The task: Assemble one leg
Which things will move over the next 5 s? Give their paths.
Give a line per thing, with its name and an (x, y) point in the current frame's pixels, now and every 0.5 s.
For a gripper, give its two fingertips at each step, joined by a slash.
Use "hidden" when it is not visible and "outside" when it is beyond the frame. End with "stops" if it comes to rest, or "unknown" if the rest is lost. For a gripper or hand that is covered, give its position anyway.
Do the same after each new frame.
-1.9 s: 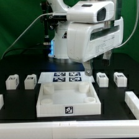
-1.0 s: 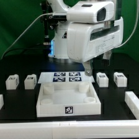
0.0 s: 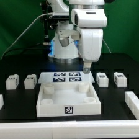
white square tabletop: (69, 100) (69, 100) (69, 100) (69, 100) (69, 101) (69, 102) (69, 102) (71, 102) (82, 106) (92, 109) (103, 109)
gripper: (86, 72)/(81, 64) (75, 79)/(71, 71) (65, 92)/(64, 83) (65, 91)/(64, 85) (65, 88)/(64, 87) (65, 88)/(64, 87) (65, 88)/(64, 87) (65, 88)/(64, 87) (71, 91)/(71, 90) (84, 97)/(83, 96) (94, 96)/(94, 95)

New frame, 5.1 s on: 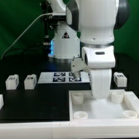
gripper: (95, 96)/(95, 95) (95, 98)/(94, 94) (96, 102)/(93, 90) (96, 102)/(93, 90) (96, 102)/(93, 90) (93, 90)/(93, 80) (105, 85)/(113, 76) (119, 83)/(136, 78) (117, 82)/(135, 78) (114, 76)/(133, 74) (114, 77)/(133, 76)

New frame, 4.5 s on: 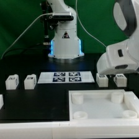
white table leg: (120, 79) (120, 79) (120, 79) (121, 79) (121, 79) (121, 79) (123, 77) (122, 63) (127, 56) (127, 59) (128, 63)
gripper: (114, 76)/(133, 74) (114, 77)/(133, 76) (114, 80)/(132, 79) (115, 80)/(129, 79) (118, 80)/(126, 80) (118, 80)/(126, 80) (120, 77)/(128, 76) (119, 61)/(128, 59) (122, 51)/(131, 50) (121, 44)/(132, 43) (124, 52)/(135, 51)

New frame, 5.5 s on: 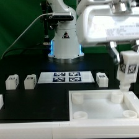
white table leg: (128, 70) (128, 90) (133, 93) (135, 95) (135, 95) (134, 95) (132, 95) (132, 100) (132, 100) stops
gripper: (122, 65)/(133, 63) (118, 87)/(129, 85) (129, 86)/(138, 84) (131, 88)/outside (129, 88)/outside (128, 87)/(138, 86) (126, 88)/(136, 86) (127, 94)/(137, 92) (125, 94)/(138, 92) (120, 95)/outside (120, 95)/outside

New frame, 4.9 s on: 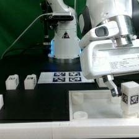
gripper: (120, 95)/outside (119, 91)/outside (121, 76)/outside (121, 76)/outside (117, 81)/(138, 75) (121, 73)/outside (121, 83)/outside (120, 96)/outside (124, 96)/(138, 92) (126, 96)/(137, 93) (123, 96)/(137, 96)

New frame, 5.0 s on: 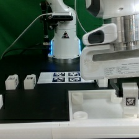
white table leg: (131, 101) (126, 101) (127, 101) (131, 101) (131, 101) (131, 101) (132, 101) (133, 101) (131, 102) stops
gripper: (123, 96)/(137, 96) (120, 96)/(132, 97) (122, 95)/(132, 98) (120, 95)/(134, 98) (119, 93)/outside (120, 94)/outside (121, 95)/outside (126, 94)/outside (128, 94)/outside (129, 95)/(135, 99) (122, 94)/outside

